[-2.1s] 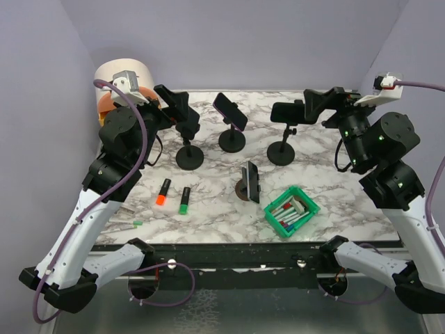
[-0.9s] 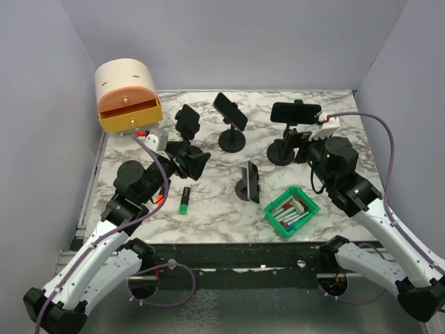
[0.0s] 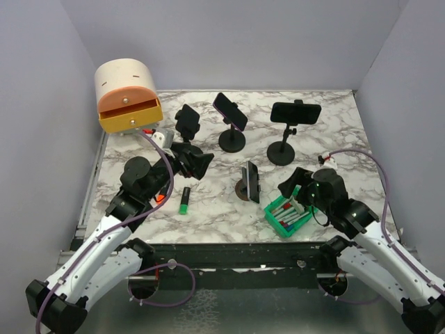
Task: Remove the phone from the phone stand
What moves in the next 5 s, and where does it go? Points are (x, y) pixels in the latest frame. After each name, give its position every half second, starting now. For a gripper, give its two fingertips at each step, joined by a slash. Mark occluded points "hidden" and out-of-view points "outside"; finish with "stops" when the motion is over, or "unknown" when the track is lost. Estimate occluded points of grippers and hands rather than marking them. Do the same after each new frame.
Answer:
black phone with silver edge: (253, 182) (253, 182) (253, 182) (253, 182) (254, 183) (254, 187) (251, 190) (249, 197) stops
small phone stand with round brown base: (247, 186) (247, 186) (247, 186) (247, 186) (248, 186) (250, 187) (247, 190) (247, 196) stops
robot's left gripper: (193, 144)/(213, 154) (208, 153)/(226, 162) (237, 172)/(253, 178) (243, 171)/(257, 174) (249, 174)/(252, 175) (254, 178)/(254, 178) (250, 180)/(250, 180) (250, 187)/(250, 187) (247, 189)/(247, 189) (243, 186)/(250, 188) (221, 171)/(240, 176)
robot's right gripper: (280, 185)/(298, 190) (269, 182)/(287, 187) (269, 179)/(286, 183) (269, 177)/(286, 181) (271, 175)/(287, 178) (271, 176)/(288, 180) (269, 177)/(286, 180) stops

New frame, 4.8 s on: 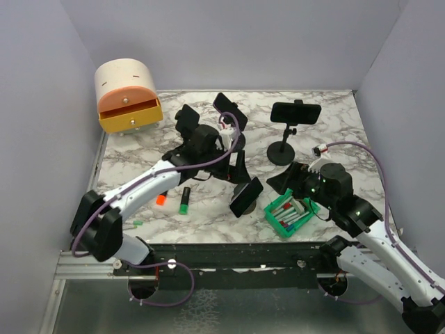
black phone with silver edge: (246, 197) (246, 197) (246, 197) (246, 197) (246, 197) (246, 197) (247, 197) (248, 198) (248, 197) (247, 193) (246, 210)
robot's left gripper: (235, 175)/(251, 181) (192, 179)/(210, 176) (203, 190)/(217, 188) (220, 204)/(231, 207) (230, 211)/(239, 214) (234, 208)/(241, 211) (237, 207)/(241, 209) (238, 208)/(238, 209) (235, 208)/(235, 209) (235, 199)/(235, 199) (229, 216)/(229, 216)
robot's right gripper: (268, 180)/(284, 182) (271, 186)/(287, 187) (273, 189)/(289, 189) (272, 188)/(288, 188) (272, 188)/(288, 188) (272, 188)/(289, 188) (272, 188)/(289, 188) (272, 188)/(289, 188) (272, 185)/(289, 185) (264, 183)/(279, 169) (263, 196)/(268, 170)

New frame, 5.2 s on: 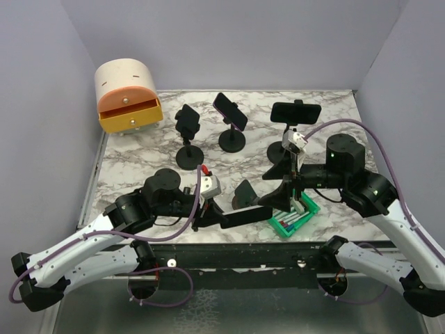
black phone with silver edge: (245, 216) (248, 214) (248, 215) (248, 218) (249, 216) (250, 207) (246, 196) (252, 189) (257, 182) (257, 173) (256, 173)
robot's left gripper: (228, 220)/(228, 220) (234, 215)/(234, 215) (233, 217)/(233, 217) (233, 220)/(233, 220) (234, 212)/(233, 228) (211, 177)/(221, 209) (225, 174)/(231, 198) (239, 176)/(240, 190) (242, 175)/(242, 193) (251, 173)/(252, 179) (251, 167)/(253, 173)
robot's right gripper: (258, 202)/(262, 178) (252, 219)/(252, 195) (252, 218)/(254, 195) (251, 219)/(252, 203) (253, 216)/(253, 214) (257, 209)/(258, 206) (251, 197)/(251, 195) (260, 189)/(259, 187) (262, 183)/(261, 182) (260, 173)/(260, 172) (259, 171)/(258, 170)

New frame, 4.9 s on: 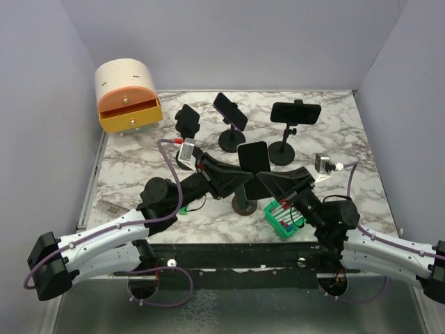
black phone with silver edge: (255, 170) (261, 182) (269, 233) (261, 244) (253, 238) (252, 230) (252, 224) (252, 224) (249, 222) (232, 211) (215, 199)
robot's left gripper: (251, 169)/(252, 173) (237, 165)/(241, 182) (226, 187)/(225, 218) (243, 208)/(236, 236) (241, 215)/(238, 236) (242, 214)/(243, 226) (240, 216)/(241, 225) (241, 225)/(241, 226) (239, 222)/(239, 222) (213, 198)/(213, 198) (202, 203)/(202, 203)
robot's right gripper: (259, 171)/(259, 170) (265, 184)/(265, 182) (277, 235)/(276, 232) (267, 245)/(266, 243) (256, 238)/(256, 236) (253, 227)/(253, 225) (253, 224)/(253, 222) (253, 224)/(252, 222) (254, 236)/(251, 207) (265, 203)/(275, 174) (266, 191)/(282, 171)

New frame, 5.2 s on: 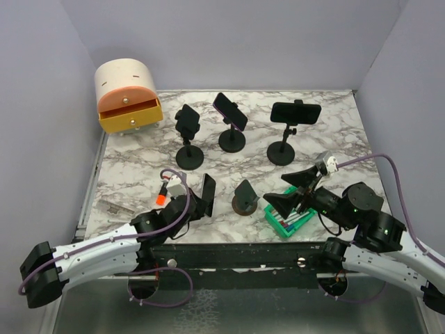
black phone with silver edge: (208, 195) (210, 197) (212, 198) (213, 201) stops
small phone stand with round brown base: (245, 198) (245, 198) (245, 198) (245, 198) (245, 198) (245, 198) (245, 198) (245, 198) (245, 197) (245, 190) (253, 158)
robot's left gripper: (207, 202)/(207, 202) (213, 199)/(213, 199) (212, 204)/(213, 203) (206, 208)/(210, 206) (197, 206)/(206, 202) (187, 178)/(210, 178) (178, 178)/(203, 181) (176, 173)/(201, 178) stops
robot's right gripper: (264, 193)/(281, 175) (263, 196)/(279, 179) (261, 198)/(277, 182) (260, 199)/(276, 183) (259, 199)/(276, 184) (245, 201)/(265, 187) (237, 199)/(258, 184) (234, 198)/(254, 184) (234, 197)/(249, 186) (238, 186)/(254, 174) (252, 154)/(272, 143)

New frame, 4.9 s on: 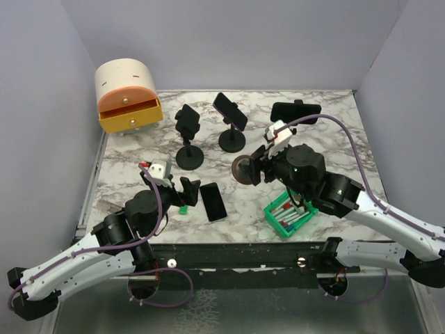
small phone stand with round brown base: (247, 168) (270, 128) (298, 123) (305, 147) (318, 166) (324, 148) (332, 127) (330, 119) (329, 123) stops
robot's right gripper: (244, 163)/(262, 151) (266, 123)/(291, 114) (294, 116)/(322, 111) (295, 151)/(320, 148) (314, 157)/(335, 161) (326, 138)/(344, 147) (334, 115)/(349, 123) (329, 110)/(345, 118) (326, 114)/(344, 122) (325, 110)/(346, 120) (341, 92)/(361, 107)

